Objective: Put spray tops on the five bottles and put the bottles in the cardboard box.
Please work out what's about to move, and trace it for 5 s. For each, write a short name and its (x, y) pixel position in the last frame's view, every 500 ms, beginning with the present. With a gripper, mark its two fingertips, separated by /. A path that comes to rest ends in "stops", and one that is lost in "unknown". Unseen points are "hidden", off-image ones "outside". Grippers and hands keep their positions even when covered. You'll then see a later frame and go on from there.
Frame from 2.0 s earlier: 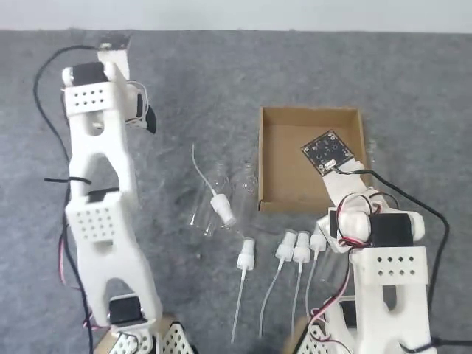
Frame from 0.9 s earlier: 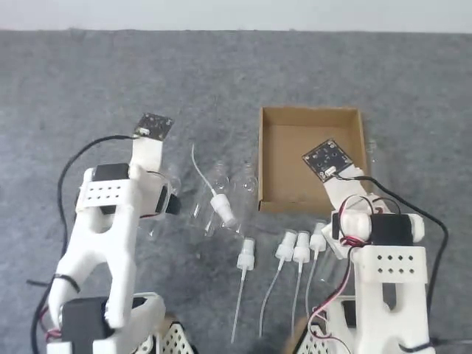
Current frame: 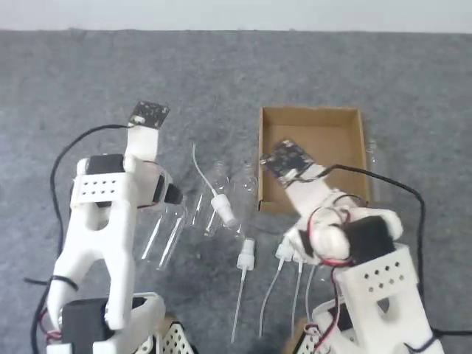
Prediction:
clear plastic bottle: (378, 172) (378, 172) hidden (378, 172) (378, 172) (378, 172) (395, 183) (418, 198) stops
left gripper: (142, 193)/(181, 201) (107, 183)/(148, 187) (85, 184)/(127, 186) (99, 188)/(140, 194) (116, 182)/(159, 190) (123, 171)/(170, 176) (140, 175)/(184, 187) (167, 186)/(201, 211) (205, 184)/(221, 222) (217, 176)/(227, 222) (216, 178)/(231, 220)
right gripper: (301, 237)/(322, 223) (253, 214)/(274, 201) (276, 187)/(298, 177) (352, 179)/(376, 173) (379, 182)/(403, 178) (371, 184)/(395, 181) (385, 199)/(410, 195) (408, 219)/(433, 215) stops

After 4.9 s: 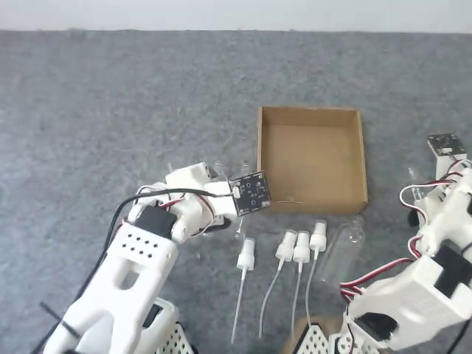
white spray top with tube: (204, 195) (215, 197) (217, 196) (220, 197) (220, 195) (220, 192) (220, 179) (220, 159) (219, 155) stops
left gripper: (217, 176)/(230, 222) (212, 189)/(236, 212) (212, 182)/(229, 195) (223, 181)/(243, 211) (222, 181)/(238, 207) (222, 182)/(234, 200) (219, 172)/(228, 183) (212, 139)/(225, 152) (211, 119)/(230, 138) (218, 127)/(236, 147) (223, 140)/(236, 159)

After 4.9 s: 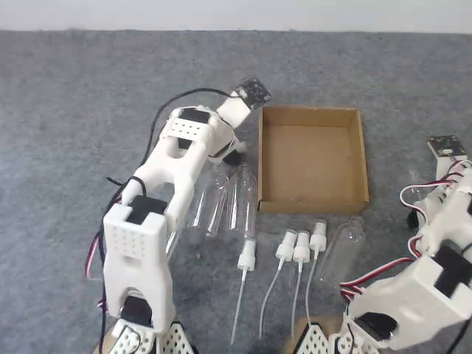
clear plastic bottle: (420, 201) (420, 201) (420, 201) (420, 201) (420, 201) (420, 201) (421, 208) (421, 218) hidden hidden (380, 157)
white spray top with tube: (219, 153) hidden hidden hidden hidden (159, 134) (140, 153) hidden hidden hidden hidden
left gripper: (224, 140)/(239, 162) (219, 138)/(227, 148) (215, 133)/(221, 140) (211, 127)/(218, 133) (206, 120)/(214, 127) (176, 120)/(184, 126) (154, 152)/(163, 157) (158, 208)/(168, 213) (170, 221)/(181, 226) (169, 207)/(181, 212) (155, 141)/(171, 144)
right gripper: (411, 223)/(434, 218) (411, 223)/(434, 218) (411, 223)/(434, 218) (411, 223)/(434, 218) (411, 223)/(434, 218) (411, 223)/(434, 218) (409, 228)/(433, 223) (409, 231)/(432, 227) (413, 214)/(435, 211) (403, 203)/(426, 200) (365, 170)/(392, 164)

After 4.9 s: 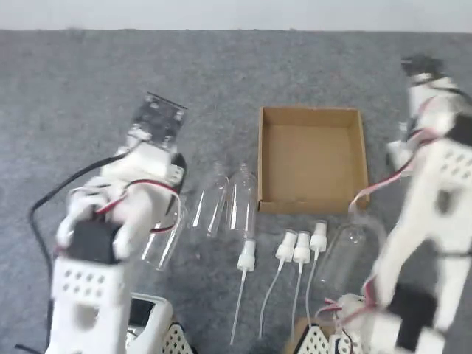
clear plastic bottle: (406, 151) (275, 179) (220, 190) (216, 190) (211, 190) (212, 194) (218, 173) (229, 170) (224, 169) (218, 160) (213, 148)
white spray top with tube: hidden (118, 114) (131, 113) (151, 110) (172, 108) (184, 133) (198, 149) (214, 144) (215, 145) (209, 135) (202, 121)
left gripper: (166, 153)/(180, 156) (111, 95)/(135, 93) (104, 72)/(131, 69) (129, 73)/(154, 70) (154, 74)/(177, 71) (170, 105)/(190, 103) (178, 131)/(200, 130) (172, 131)/(212, 140) (164, 110)/(201, 116) (169, 124)/(208, 140) (177, 147)/(219, 176)
right gripper: (391, 164)/(417, 161) (262, 194)/(288, 176) (208, 205)/(235, 182) (203, 205)/(231, 181) (198, 204)/(227, 181) (199, 209)/(229, 184) (200, 191)/(225, 156) (206, 181)/(236, 151) (202, 174)/(236, 152) (197, 164)/(231, 146) (192, 154)/(225, 138)

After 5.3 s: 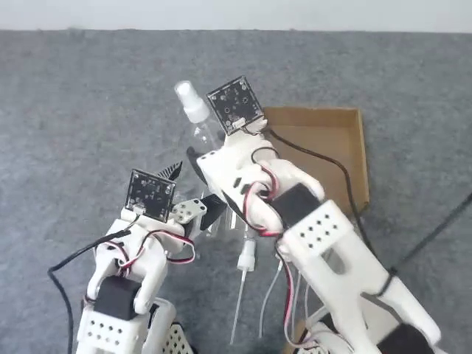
clear plastic bottle: (209, 142) (222, 154) (279, 112) (282, 117) (285, 118) (285, 118) hidden hidden hidden (291, 122) (291, 122)
white spray top with tube: (198, 114) (218, 131) (279, 87) (282, 91) (284, 93) (283, 92) hidden hidden hidden (291, 100) (291, 100)
left gripper: (182, 161)/(226, 198) (186, 161)/(229, 198) (182, 162)/(226, 178) (176, 160)/(196, 167) (171, 159)/(176, 160) (171, 159)/(176, 160) (172, 160)/(177, 161) (172, 160)/(177, 161) (172, 160)/(177, 161) (172, 160)/(177, 161) (156, 157)/(161, 157)
right gripper: (189, 148)/(221, 133) (199, 157)/(236, 144) (257, 107)/(294, 100) (266, 114)/(296, 110) (271, 118)/(298, 114) (271, 118)/(298, 114) (271, 118)/(303, 113) (269, 117)/(305, 112) (269, 97)/(308, 92) (277, 88)/(319, 83) (291, 151)/(330, 143)

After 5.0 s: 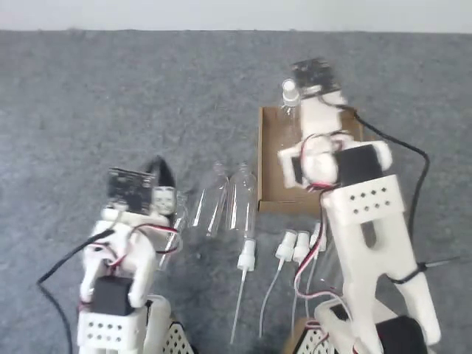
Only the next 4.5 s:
clear plastic bottle: (165, 232) (165, 232) (164, 232) (164, 233) (160, 232) (156, 232) (156, 232) (156, 232) hidden (156, 232)
clear plastic bottle: (210, 200) (210, 200) (209, 201) (207, 202) hidden hidden (220, 181) (266, 170) (397, 186) (424, 210)
left gripper: (156, 157)/(161, 157) (66, 159)/(73, 159) (55, 162)/(61, 162) (43, 166)/(49, 166) (43, 166)/(49, 166) (43, 166)/(49, 166) (56, 169)/(62, 169) (105, 174)/(111, 176) (193, 195)/(199, 199) (224, 227)/(230, 232)
right gripper: (291, 151)/(330, 143) (198, 186)/(232, 173) (194, 196)/(227, 185) (190, 206)/(222, 198) (185, 208)/(221, 198) (184, 213)/(213, 202) (200, 191)/(225, 179) (255, 172)/(280, 159) (383, 192)/(411, 187) (410, 218)/(436, 216)

